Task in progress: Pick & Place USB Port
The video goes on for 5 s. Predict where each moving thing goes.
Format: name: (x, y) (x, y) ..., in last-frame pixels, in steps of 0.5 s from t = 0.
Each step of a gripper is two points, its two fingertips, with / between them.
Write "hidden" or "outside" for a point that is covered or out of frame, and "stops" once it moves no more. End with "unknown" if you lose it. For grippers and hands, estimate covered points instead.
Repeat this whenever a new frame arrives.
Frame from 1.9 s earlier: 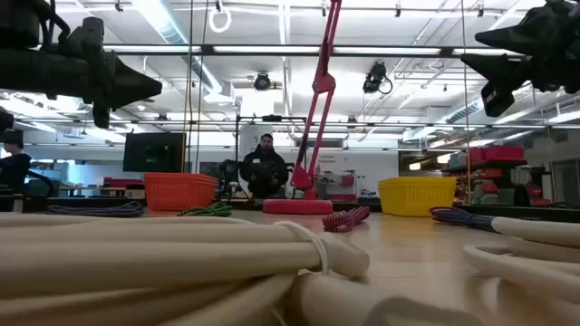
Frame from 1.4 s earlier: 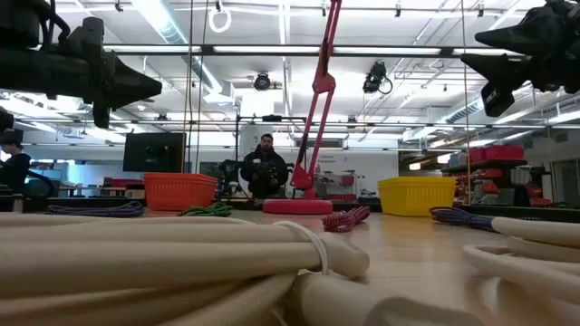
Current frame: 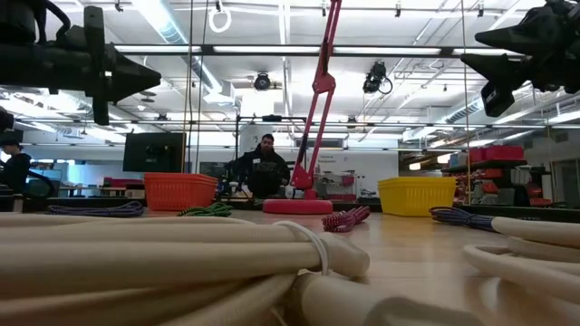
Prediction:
blue-purple braided cable bundle: (473, 219) (473, 219) (473, 219) (473, 219) (473, 219) (473, 219) (473, 219) (473, 219) (468, 219) (459, 218) (437, 181)
robot's left gripper: (160, 80)/(161, 75) (159, 78)/(160, 73) (161, 71)/(161, 66) outside (190, 21)/(191, 18) (193, 26)/(194, 23) stops
robot's right gripper: (476, 41)/(462, 59) (456, 40)/(452, 58) (461, 39)/(459, 56) outside outside (446, 95)/(448, 101) (456, 162)/(459, 170) (475, 191)/(480, 201) (469, 223)/(475, 231) (478, 235)/(479, 236) (412, 151)/(413, 151)

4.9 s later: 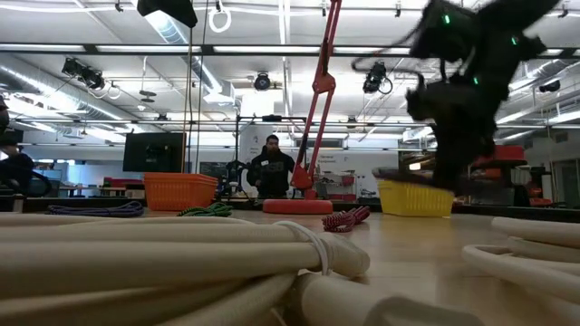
blue-purple braided cable bundle: (437, 181) hidden hidden hidden hidden hidden (259, 58) (189, 112) (184, 142) (184, 153) (184, 163)
robot's left gripper: (194, 26)/(196, 23) (218, 7)/(219, 4) outside outside outside outside (256, 67)/(257, 65) (203, 99)/(205, 99) (193, 142)/(195, 142) (202, 136)/(203, 135) (188, 148)/(190, 147)
robot's right gripper: (434, 182)/(435, 182) (349, 6)/(349, 6) outside outside outside outside outside outside outside stops

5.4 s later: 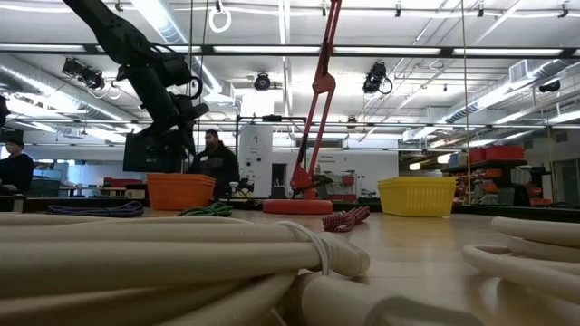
purple braided cable bundle: (96, 211) (96, 211) (96, 211) (96, 211) (96, 211) (98, 211) (109, 208) (144, 155) (175, 97) (180, 126) (179, 143)
robot's left gripper: (188, 156)/(195, 153) (216, 137)/(222, 128) (165, 118)/(171, 112) (88, 158)/(97, 154) (80, 188)/(92, 183) (73, 219)/(93, 214) (87, 224)/(88, 224) (166, 120)/(167, 119) (167, 108)/(168, 108) (173, 134)/(174, 134) (171, 153)/(171, 153)
robot's right gripper: outside (343, 1)/(346, 7) (342, 28)/(345, 32) (337, 14)/(338, 19) (345, 6)/(345, 11) (344, 3)/(345, 9) (343, 2)/(344, 8) (343, 3)/(344, 9) outside/(341, 3) outside outside

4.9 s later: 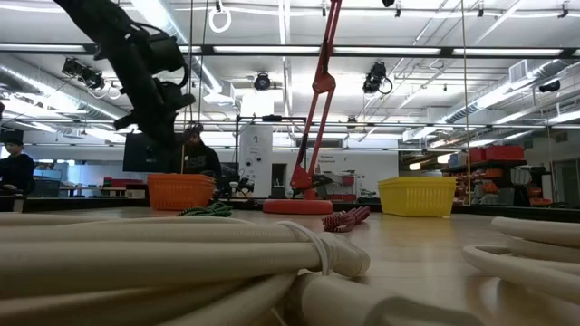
purple braided cable bundle: (179, 143) (179, 144) (185, 157) hidden hidden hidden hidden hidden hidden hidden hidden
robot's left gripper: (174, 150)/(174, 149) (178, 152)/(178, 152) (178, 169)/(178, 169) (174, 171)/(183, 166) (203, 140)/(210, 128) (210, 53)/(218, 37) (202, 12)/outside (203, 15)/outside (202, 11)/outside stops
robot's right gripper: outside outside outside outside outside (330, 6)/(332, 12) (396, 65)/(396, 73) (385, 135)/(390, 149) (342, 166)/(351, 180) (349, 180)/(367, 201) (347, 196)/(369, 211)

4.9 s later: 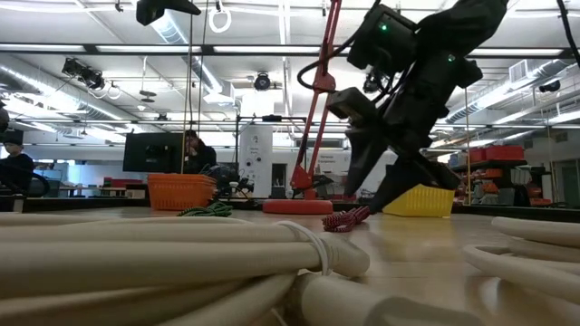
pink braided cable bundle: (345, 219) (348, 204) (352, 189) (333, 104) (337, 4) hidden hidden hidden hidden hidden (246, 62)
robot's left gripper: (201, 12)/outside (201, 11)/outside (201, 11)/outside (202, 10)/outside outside outside outside outside outside outside (269, 9)/(269, 9)
robot's right gripper: (349, 196)/(371, 211) (341, 214)/(363, 227) (356, 228)/(357, 228) (323, 98)/(323, 98) outside outside outside outside outside outside outside

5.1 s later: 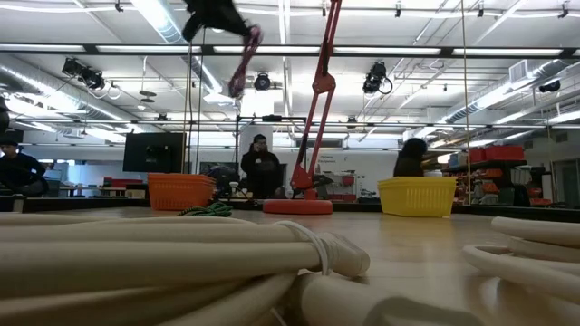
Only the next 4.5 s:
pink braided cable bundle: (246, 62) (194, 100) (188, 118) (181, 137) (175, 156) (178, 175) (179, 179) stops
robot's left gripper: (249, 32)/(249, 32) (208, 76)/(208, 76) (206, 92)/(206, 92) (193, 123)/(193, 123) (180, 137)/(180, 137) (174, 140)/(179, 138) (190, 134)/(195, 127) (176, 141)/(182, 134) (163, 180)/(179, 171) (182, 208)/(206, 197)
robot's right gripper: outside outside outside outside outside outside (347, 24)/(351, 35) (344, 38)/(348, 46) (351, 22)/(352, 30) (368, 8)/(367, 17)

